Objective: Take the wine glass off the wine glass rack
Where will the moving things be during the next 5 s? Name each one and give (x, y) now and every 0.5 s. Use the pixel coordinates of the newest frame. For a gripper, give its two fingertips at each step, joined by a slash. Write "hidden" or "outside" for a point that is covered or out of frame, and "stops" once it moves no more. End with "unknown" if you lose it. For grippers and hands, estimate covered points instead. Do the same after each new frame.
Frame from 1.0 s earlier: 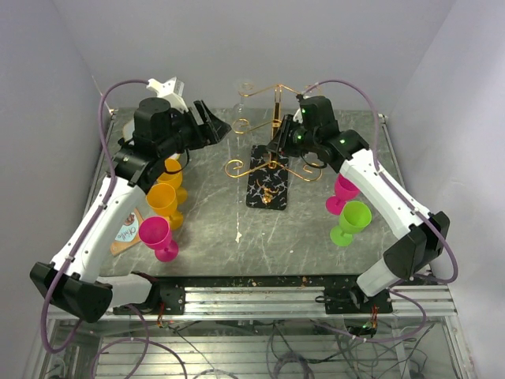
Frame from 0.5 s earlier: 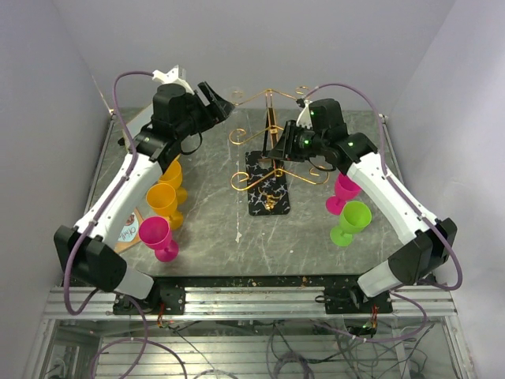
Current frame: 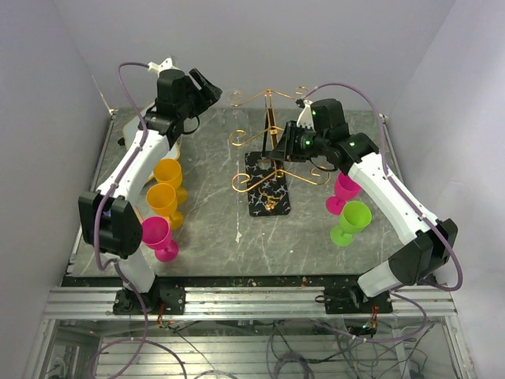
clear wine glass: (236, 110) (236, 110) (236, 110) (236, 110) (236, 109) (238, 106) (242, 101) (241, 96) (220, 82) (189, 57) (200, 79)
robot's left gripper: (207, 103)/(222, 92) (217, 98)/(230, 90) (224, 96)/(228, 93) (229, 89)/(229, 89) (230, 89)/(230, 89) (233, 88)/(233, 88) (243, 83)/(243, 83) (245, 73)/(245, 73) (208, 63)/(208, 63) (179, 35)/(179, 35) (187, 66)/(187, 66)
robot's right gripper: (271, 156)/(275, 156) (273, 154)/(278, 154) (273, 150)/(278, 150) (274, 148)/(281, 148) (276, 143)/(296, 142) (280, 140)/(305, 138) (283, 138)/(307, 136) (282, 140)/(306, 138) (285, 139)/(309, 137) (285, 136)/(308, 133) (279, 128)/(297, 126)

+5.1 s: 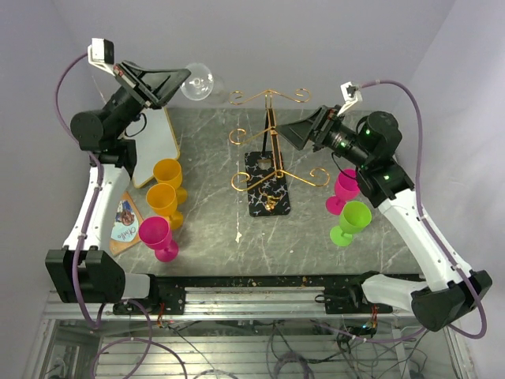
clear wine glass: (203, 83) (223, 99) (230, 100) (243, 112) (262, 126) (279, 144) (285, 185) (301, 207) (320, 223) (333, 235) (333, 235)
robot's left gripper: (188, 71)/(188, 71) (193, 87)/(193, 87) (196, 88)/(196, 88) (208, 99)/(208, 99) (214, 99)/(214, 99) (226, 125)/(201, 130) (211, 130)/(221, 131) (181, 139)/(204, 140) (175, 140)/(198, 141) (175, 140)/(198, 141) (168, 142)/(192, 143)
robot's right gripper: (277, 126)/(292, 124) (275, 115)/(268, 108) (281, 124)/(272, 113) (290, 122)/(279, 109) (302, 131)/(299, 129) (329, 158)/(328, 157) (314, 194)/(314, 193) (314, 220)/(315, 220) (327, 229)/(328, 229) (323, 234)/(327, 234) (320, 205)/(347, 204)

